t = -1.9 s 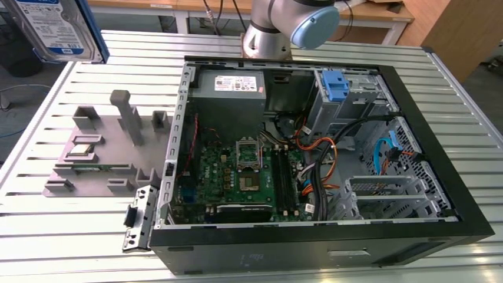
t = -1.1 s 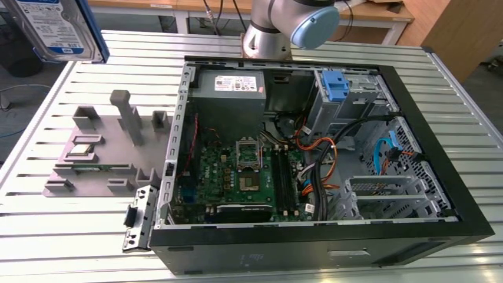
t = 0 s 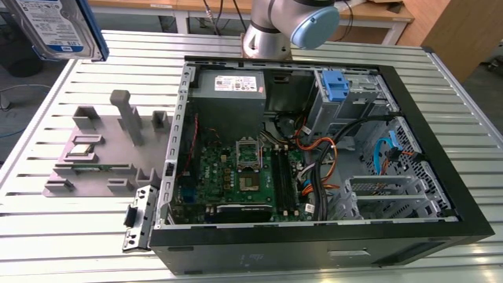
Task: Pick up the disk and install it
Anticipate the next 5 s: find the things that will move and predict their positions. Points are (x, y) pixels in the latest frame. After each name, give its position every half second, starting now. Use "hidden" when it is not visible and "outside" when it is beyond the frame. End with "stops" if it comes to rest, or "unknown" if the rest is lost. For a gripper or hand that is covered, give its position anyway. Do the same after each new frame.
hard drive in blue caddy: (57, 26) (57, 26) (57, 26) (57, 26) (57, 25) (57, 25) (58, 25) (64, 25) (70, 25) (78, 25) (83, 25)

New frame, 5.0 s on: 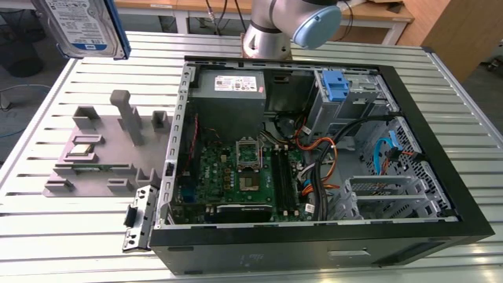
hard drive in blue caddy: (83, 25) (88, 25) (90, 25) (91, 25) (95, 25) (98, 25) (101, 25) (103, 25) (104, 25) stops

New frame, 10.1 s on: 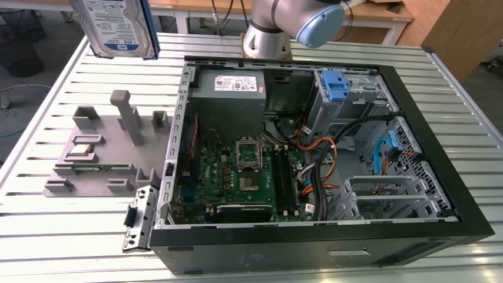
hard drive in blue caddy: (116, 25) (117, 25) (118, 25) (121, 25) (124, 25) (126, 26) (126, 26) (128, 26) stops

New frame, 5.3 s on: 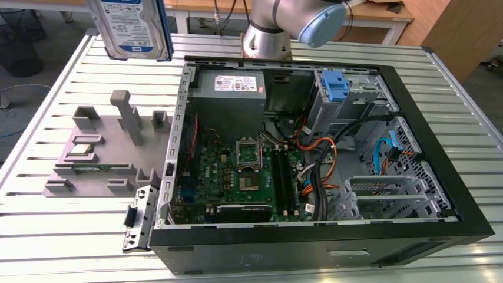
hard drive in blue caddy: (131, 26) (132, 26) (134, 26) (135, 26) (136, 26) (138, 26) (138, 26) (140, 26) (142, 27) (145, 27) (147, 27)

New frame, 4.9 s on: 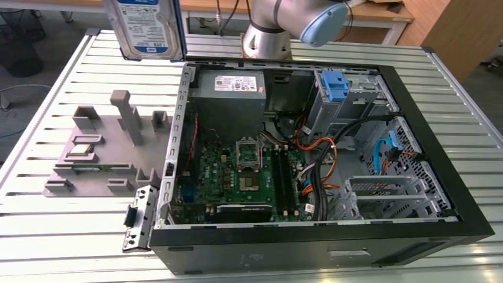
hard drive in blue caddy: (147, 27) (149, 27) (151, 27) (153, 27) (155, 27) (159, 27) (162, 27) (166, 27) (168, 28) stops

